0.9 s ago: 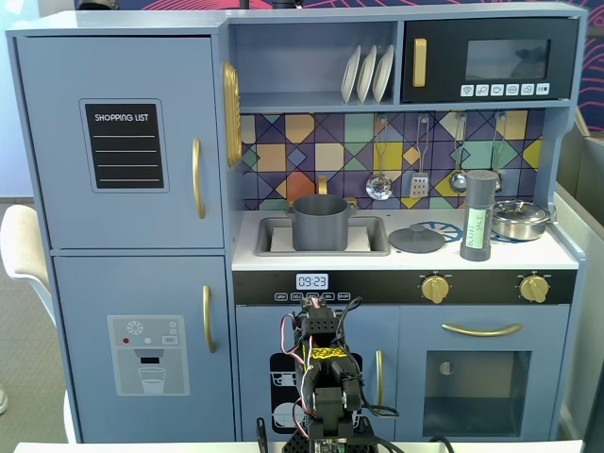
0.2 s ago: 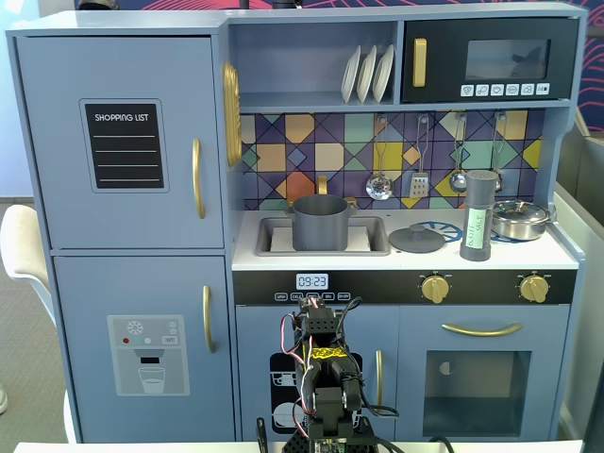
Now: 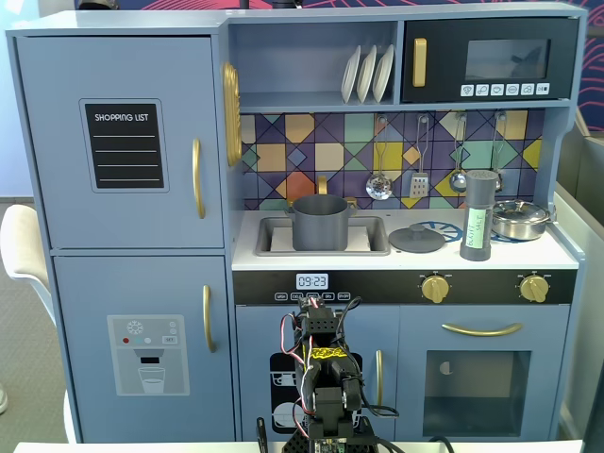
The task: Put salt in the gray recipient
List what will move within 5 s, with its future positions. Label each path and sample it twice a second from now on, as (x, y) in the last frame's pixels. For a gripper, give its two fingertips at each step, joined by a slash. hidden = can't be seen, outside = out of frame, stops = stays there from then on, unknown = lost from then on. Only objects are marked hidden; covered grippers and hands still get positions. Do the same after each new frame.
gray salt shaker with green label: (478, 215) (478, 215) (478, 215) (478, 215) (478, 215) (478, 215) (481, 214) (445, 179) (351, 156) (295, 157) (309, 172)
black robot gripper: (311, 308)/(317, 308) (326, 288)/(336, 289) (398, 248)/(425, 262) (430, 227)/(460, 233) (457, 214)/(487, 217) (471, 209)/(501, 210) (476, 205)/(503, 206) (436, 174)/(462, 179) (348, 146)/(360, 166) (304, 143)/(297, 171) (321, 160)/(304, 186)

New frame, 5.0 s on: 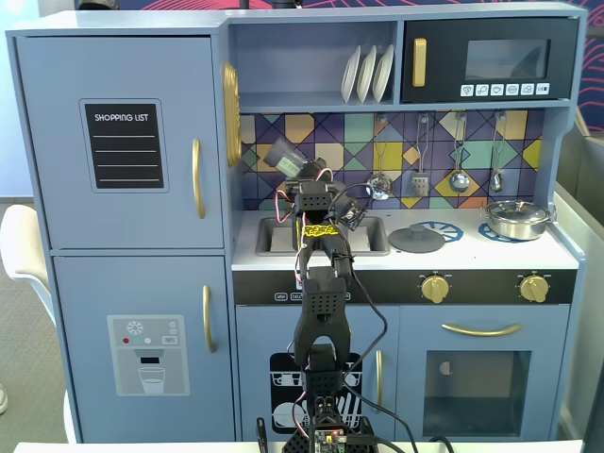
gray salt shaker with green label: (309, 172) (287, 154) (297, 165) (299, 168) (291, 144) (421, 143) (448, 194) (466, 208) (476, 216) stops
black robot gripper: (321, 160)/(304, 186) (302, 141)/(285, 168) (311, 155)/(293, 179) (313, 157)/(296, 182) (302, 128)/(293, 159) (410, 141)/(438, 149) (443, 187)/(469, 187) (461, 200)/(487, 201) (471, 208)/(500, 210) (446, 220)/(475, 233) (360, 241)/(377, 249)

